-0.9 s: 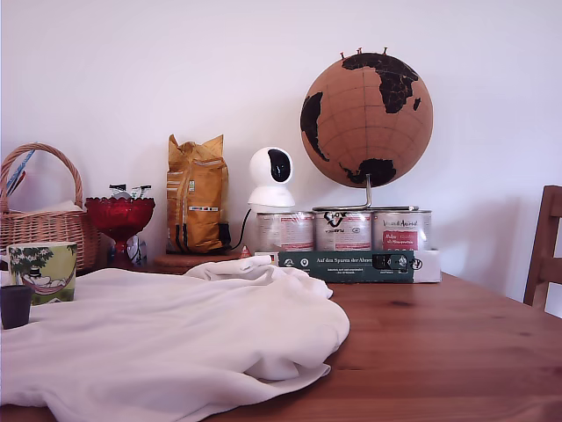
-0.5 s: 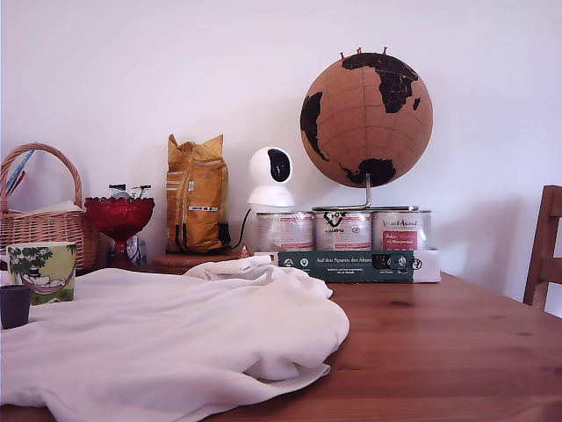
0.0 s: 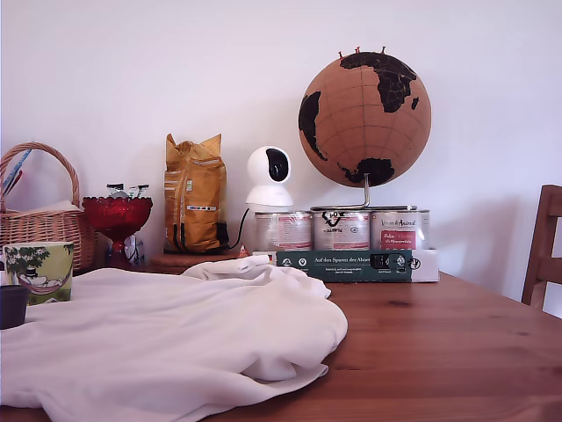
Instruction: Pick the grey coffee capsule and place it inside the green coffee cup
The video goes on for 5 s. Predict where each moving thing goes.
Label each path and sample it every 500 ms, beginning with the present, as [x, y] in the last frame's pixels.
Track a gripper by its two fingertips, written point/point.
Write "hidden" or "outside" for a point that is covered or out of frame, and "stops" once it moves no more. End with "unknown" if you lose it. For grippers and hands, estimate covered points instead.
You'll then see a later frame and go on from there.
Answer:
grey coffee capsule: [13, 307] [13, 307] [13, 307] [13, 307] [45, 253] [66, 169] [54, 191] [40, 213] hidden hidden hidden
gripper: outside outside outside/[17, 256] outside/[43, 302] [41, 262]/[65, 259] [67, 145]/[88, 144] [54, 188]/[75, 185] [38, 209]/[62, 207] [31, 219]/[65, 214] [35, 155]/[45, 154] [42, 66]/[43, 66]

